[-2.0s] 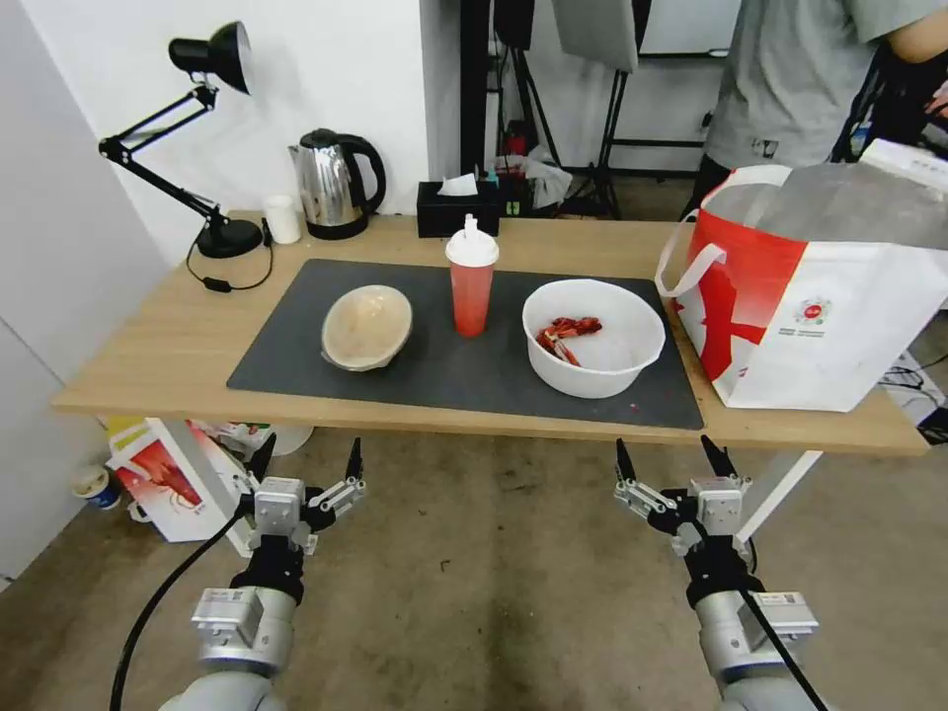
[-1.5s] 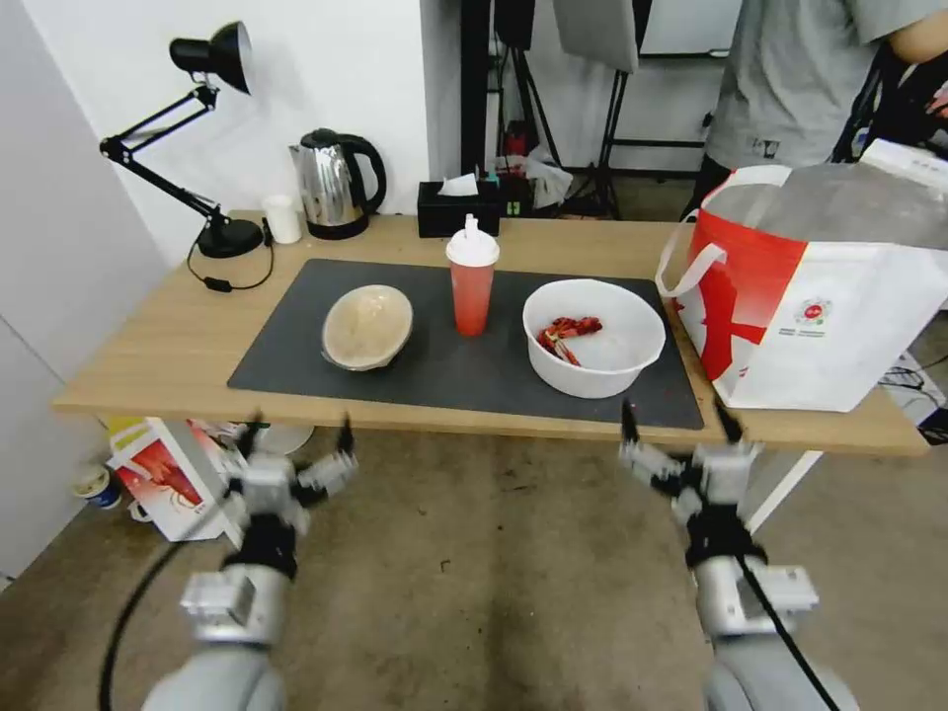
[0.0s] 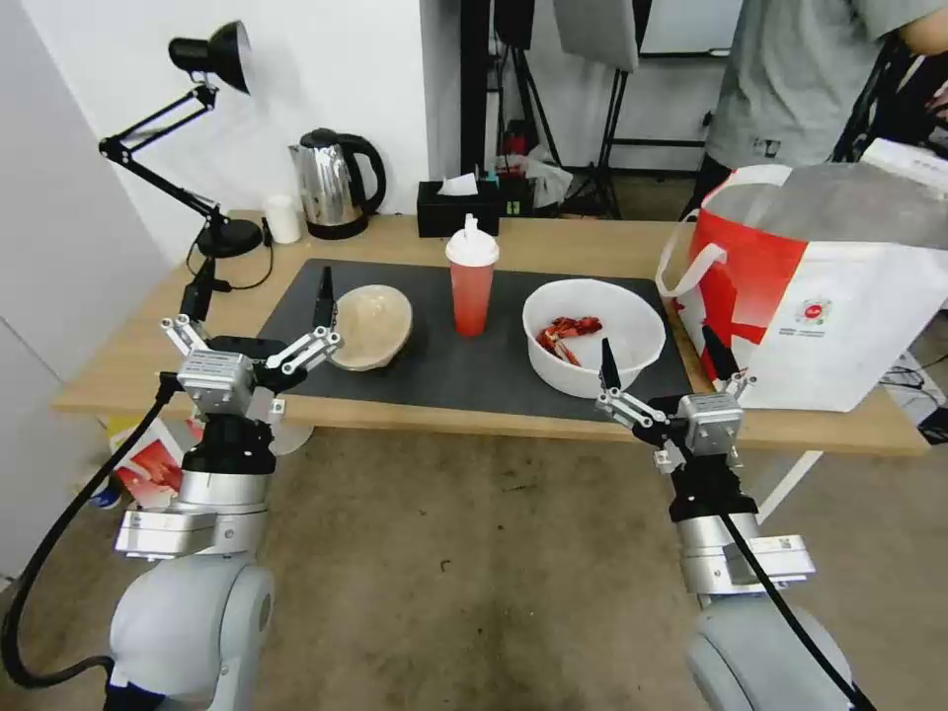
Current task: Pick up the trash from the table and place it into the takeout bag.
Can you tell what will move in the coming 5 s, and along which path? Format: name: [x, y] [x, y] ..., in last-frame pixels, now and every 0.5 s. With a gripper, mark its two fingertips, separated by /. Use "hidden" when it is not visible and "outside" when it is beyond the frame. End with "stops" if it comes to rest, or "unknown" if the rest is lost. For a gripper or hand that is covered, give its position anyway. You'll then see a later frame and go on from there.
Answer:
robot's left gripper: [211, 260]/[323, 269] [241, 263]/[346, 288] [242, 269]/[346, 296] [257, 286]/[358, 311] [277, 306]/[374, 331] [265, 315]/[362, 338] [272, 327]/[367, 348] stops
robot's right gripper: [704, 328]/[606, 339] [696, 330]/[604, 348] [657, 333]/[579, 371] [637, 313]/[581, 372] [664, 297]/[619, 356] [635, 299]/[595, 359] [617, 311]/[584, 370] [592, 313]/[564, 369] [586, 321]/[561, 376] [585, 347]/[562, 399] [586, 352]/[564, 401]

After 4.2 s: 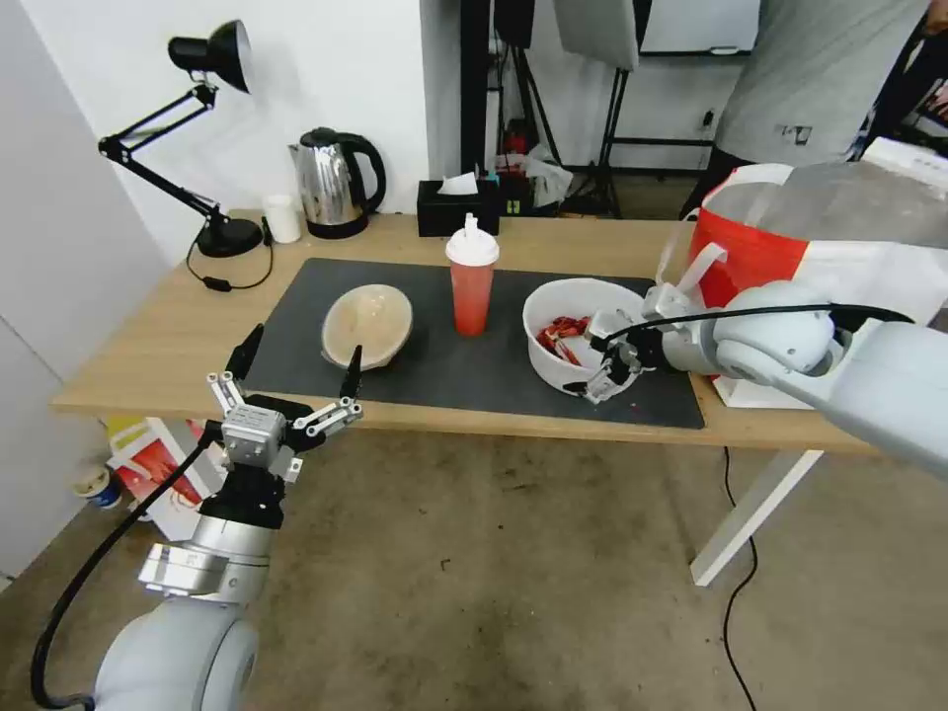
white plastic bowl with food scraps: [594, 336] [591, 335] [590, 335] [593, 331] [600, 331] [596, 330] [583, 311] [576, 281] [582, 240] [598, 194] [623, 151]
robot's left gripper: [264, 329]/[358, 349] [266, 329]/[359, 349] [267, 326]/[360, 346] [264, 322]/[359, 343] [264, 321]/[360, 342] [264, 319]/[360, 340] [267, 318]/[362, 338] [268, 317]/[364, 338] [272, 317]/[367, 338] [279, 316]/[374, 338] [284, 316]/[377, 339]
robot's right gripper: [588, 329]/[563, 383] [587, 351]/[564, 403] [582, 352]/[563, 393] [573, 349]/[566, 364] [573, 367]/[573, 368] [574, 370]/[574, 370] [553, 339]/[553, 339] [546, 319]/[545, 319] [549, 272]/[549, 272] [567, 227]/[567, 228] [591, 178]/[591, 178]

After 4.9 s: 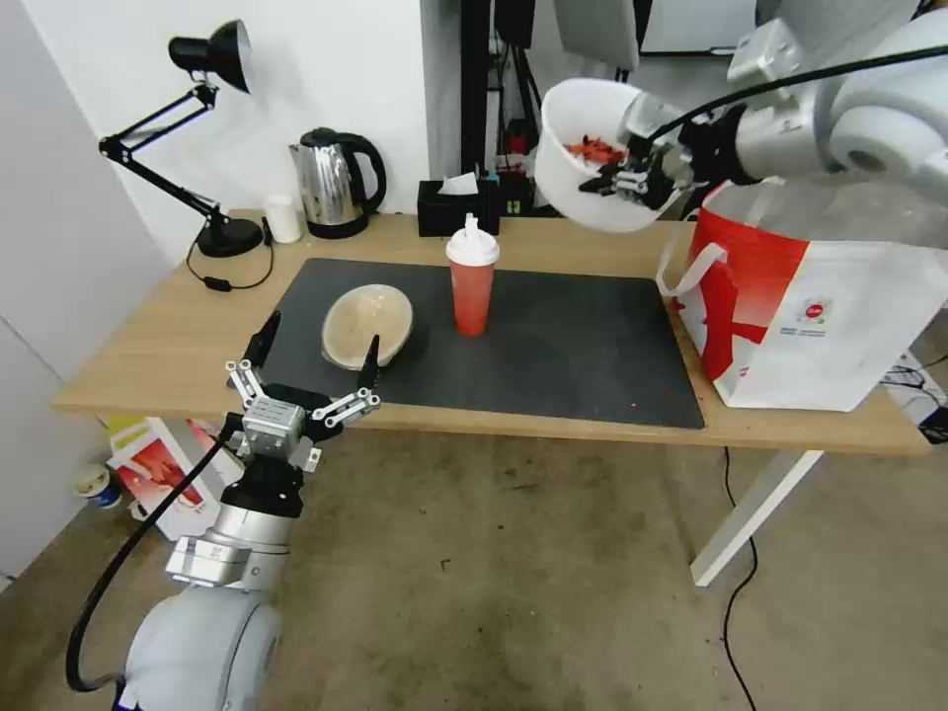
white plastic bowl with food scraps: [612, 154] [669, 141] [730, 133] [786, 138] [821, 151] [843, 158] [842, 170] [815, 236] [804, 262] stops
robot's right gripper: [582, 189]/[582, 189] [630, 157]/[630, 157] [685, 163]/[685, 163] [744, 163]/[744, 163] [778, 174]/[778, 175] [792, 188]/[792, 188] [805, 171]/[789, 189] [810, 144]/[764, 195] [805, 121]/[752, 184] [684, 141]/[630, 199] [623, 199]/[568, 257]

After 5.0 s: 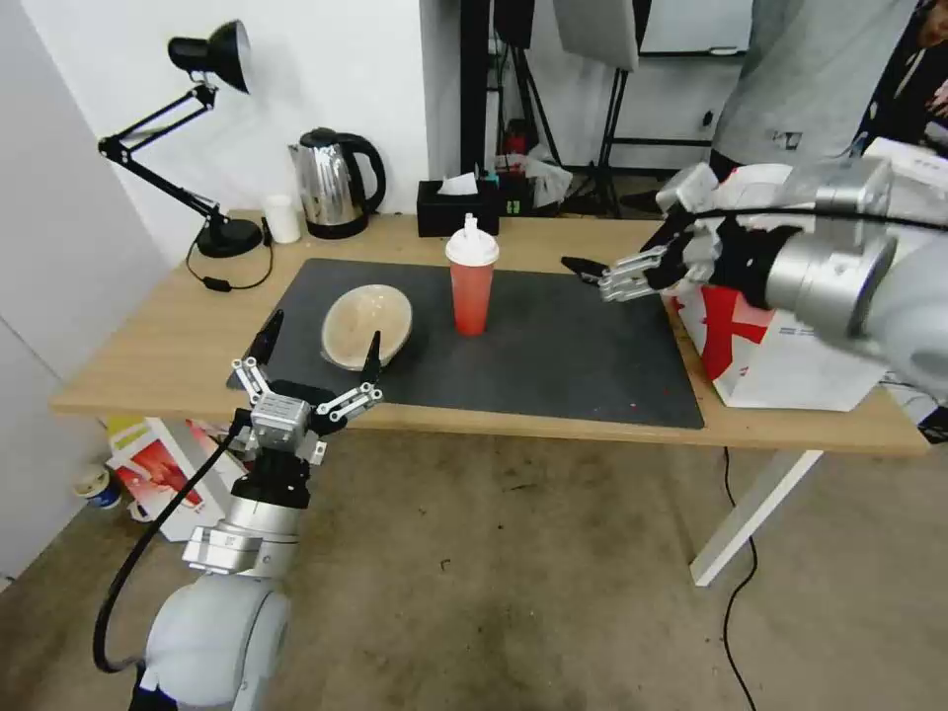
robot's right gripper: [623, 199]/[568, 257] [592, 210]/[521, 259] [609, 272]/[534, 307] [605, 344]/[528, 373] [580, 353]/[508, 381] [556, 322]/[493, 346] [536, 304]/[477, 327] [523, 301]/[468, 322] [514, 288]/[460, 308] [506, 279]/[454, 298] [506, 279]/[456, 297]

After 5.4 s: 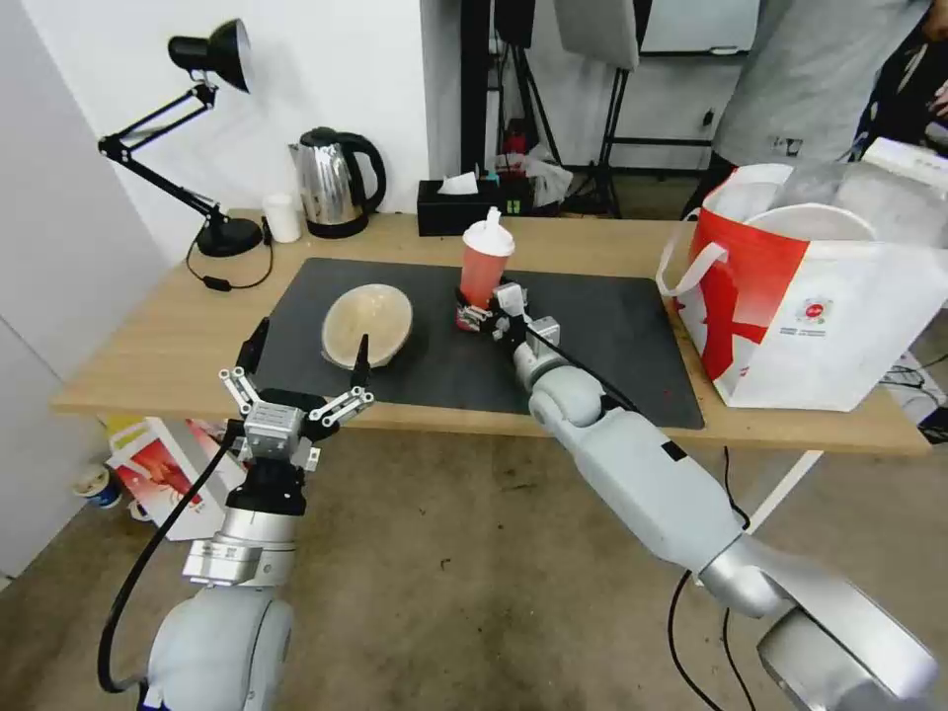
red drink cup with white lid: [481, 271] [481, 268] [500, 272] [545, 284] [610, 220] [674, 155] [740, 98] [812, 68] [836, 82] [827, 125] [818, 168]
robot's right gripper: [501, 279]/[457, 293] [484, 272]/[464, 279] [488, 280]/[485, 281] [545, 296]/[543, 297] [592, 294]/[589, 296] [637, 217]/[634, 218] [715, 127]/[711, 129] [783, 82]/[780, 83] [833, 79]/[830, 80] [847, 119]/[812, 128] [867, 120]/[785, 142]

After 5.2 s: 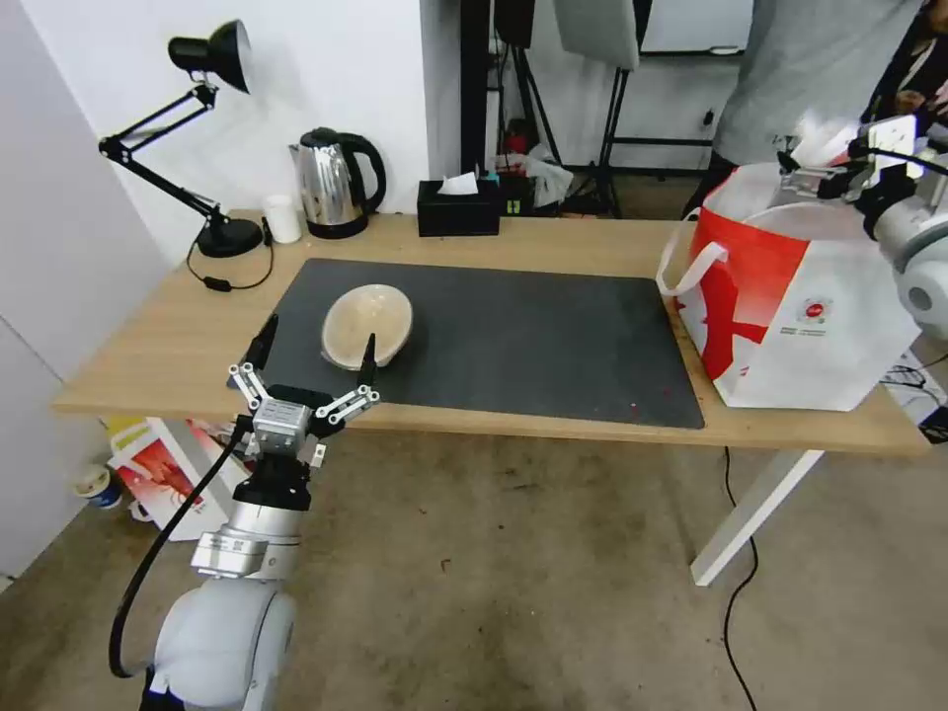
robot's right gripper: [868, 127]/[780, 151] [858, 130]/[770, 151] [820, 98]/[724, 122] [765, 106]/[663, 128] [746, 192]/[643, 206] [742, 255]/[637, 265] [732, 328]/[627, 330] [728, 361]/[622, 360] [721, 380]/[616, 379] stops

